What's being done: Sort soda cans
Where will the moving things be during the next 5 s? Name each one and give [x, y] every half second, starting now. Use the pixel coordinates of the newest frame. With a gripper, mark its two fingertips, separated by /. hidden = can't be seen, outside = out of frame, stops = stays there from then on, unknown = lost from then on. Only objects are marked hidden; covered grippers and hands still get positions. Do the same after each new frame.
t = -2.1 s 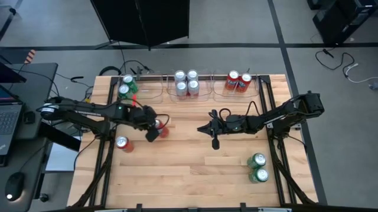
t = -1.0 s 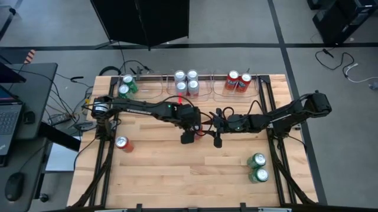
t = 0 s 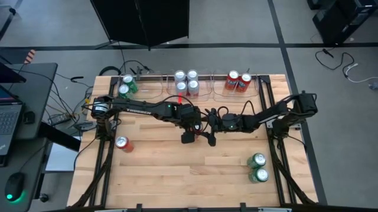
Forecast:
red soda can: [198, 130] [199, 127] [201, 123] [220, 106] [235, 96] [250, 88] [249, 89] stops
robot's left gripper: [194, 121]/[195, 132] [193, 120]/[194, 132] [191, 119]/[192, 131] [192, 124]/[192, 132] [191, 123]/[192, 130] [189, 124]/[190, 132] [190, 124]/[190, 131] [191, 124]/[191, 131] [193, 123]/[193, 130] [182, 125]/[182, 129] [177, 131]/[177, 132]
robot's right gripper: [195, 132]/[197, 120] [195, 129]/[197, 120] [198, 125]/[200, 116] [216, 107]/[222, 99] [240, 89]/[249, 86] [247, 85]/[257, 83] [247, 88]/[256, 87] [244, 88]/[254, 88] [241, 86]/[254, 84] [230, 90]/[237, 86] [222, 118]/[223, 117]

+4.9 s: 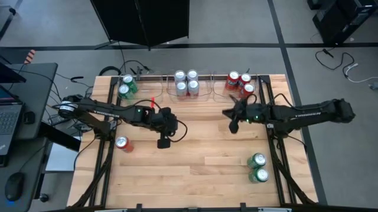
green soda can: [256, 161] [256, 161] [256, 161] [256, 161] [256, 161] hidden [216, 134] hidden hidden hidden [188, 115]
robot's left gripper: [175, 130]/[175, 131] [179, 136]/[179, 137] [177, 140]/[177, 140] [178, 141]/[178, 141] [177, 141]/[177, 141] [176, 140]/[176, 140] [170, 139]/[170, 139] [161, 137]/[161, 137] [156, 135]/[156, 135] stops
robot's right gripper: [222, 113]/[222, 112] [231, 136]/[232, 135] [254, 159]/[260, 151] [255, 167]/[265, 154] [254, 169]/[262, 156] [248, 162]/[254, 152] [221, 137]/[225, 126] [196, 122]/[197, 111] [193, 121]/[194, 110] [189, 121]/[190, 107] [190, 122]/[191, 110]

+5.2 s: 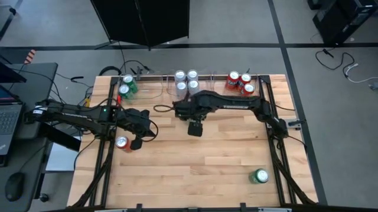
green soda can: [259, 175] [259, 175] [259, 175] [259, 175] [259, 175] hidden hidden hidden hidden [220, 145] [198, 133]
robot's right gripper: [195, 125]/[197, 114] [220, 142]/[220, 141] [249, 165]/[250, 163] [256, 177]/[268, 167] [256, 185]/[268, 174] [256, 184]/[268, 174] [255, 180]/[267, 169] [256, 184]/[267, 174] [251, 180]/[259, 172] [225, 152]/[231, 144] [205, 138]/[209, 129]

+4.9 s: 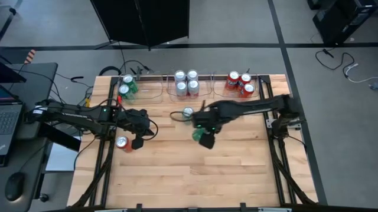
green soda can: [200, 133] [194, 132] [188, 132] [188, 133] [188, 133] hidden hidden [188, 133] stops
robot's left gripper: [154, 134]/[154, 134] [153, 135]/[153, 135] [153, 135]/[153, 135] [153, 136]/[153, 136] [153, 136]/[153, 136] [152, 136]/[152, 136] [142, 132]/[142, 132] [128, 138]/[129, 138] [125, 141]/[128, 144] [119, 141]/[127, 151] [118, 137]/[125, 148]
robot's right gripper: [207, 139]/[211, 130] [195, 138]/[197, 128] [195, 138]/[197, 128] [193, 139]/[195, 128] [189, 140]/[191, 127] [190, 134]/[192, 121] [178, 134]/[178, 131] [179, 140]/[179, 140] [184, 145]/[184, 145] stops

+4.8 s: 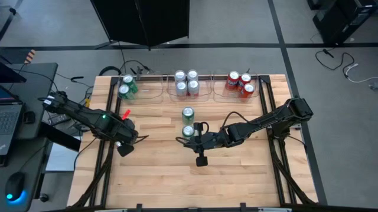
green soda can: [188, 115] [188, 115] [188, 115] [188, 115] [188, 115] [188, 115] [188, 115] [188, 115] [187, 114] [187, 114] [173, 128]
red soda can: [125, 144] [123, 144] [129, 151] [131, 144] [145, 134] [162, 122] [175, 112] [177, 110] [176, 110] [175, 110] [169, 109]
robot's left gripper: [118, 136]/[126, 147] [117, 136]/[124, 148] [121, 138]/[128, 149] [123, 139]/[130, 150] [134, 141]/[136, 147] [147, 140]/[147, 141] [161, 144]/[161, 144] [166, 144]/[166, 144] [166, 143]/[166, 143] [167, 142]/[167, 143] [163, 145]/[163, 146]
robot's right gripper: [184, 146]/[184, 146] [184, 147]/[184, 147] [184, 147]/[184, 147] [184, 149]/[184, 149] [184, 149]/[184, 149] [181, 147]/[181, 146] [178, 121]/[178, 121] [187, 116]/[190, 109] [186, 118]/[191, 106] [184, 117]/[187, 109] [170, 128]/[172, 117]

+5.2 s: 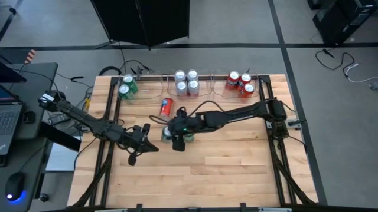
green soda can: [168, 134] [162, 133] stops
robot's left gripper: [159, 150]/[159, 150] [157, 153]/[157, 154] [158, 152]/[158, 153] [159, 151]/[158, 152] [159, 149]/[159, 150] [156, 141]/[156, 142] [156, 139]/[156, 140] [161, 136]/[161, 138] [158, 128]/[160, 140] [158, 123]/[161, 136] [159, 124]/[162, 137]
robot's right gripper: [167, 136]/[168, 126] [160, 138]/[162, 128] [156, 138]/[158, 123] [168, 126]/[168, 121] [174, 128]/[174, 128] [169, 136]/[169, 136] [185, 124]/[185, 124] [202, 126]/[202, 126] [203, 131]/[203, 131] stops

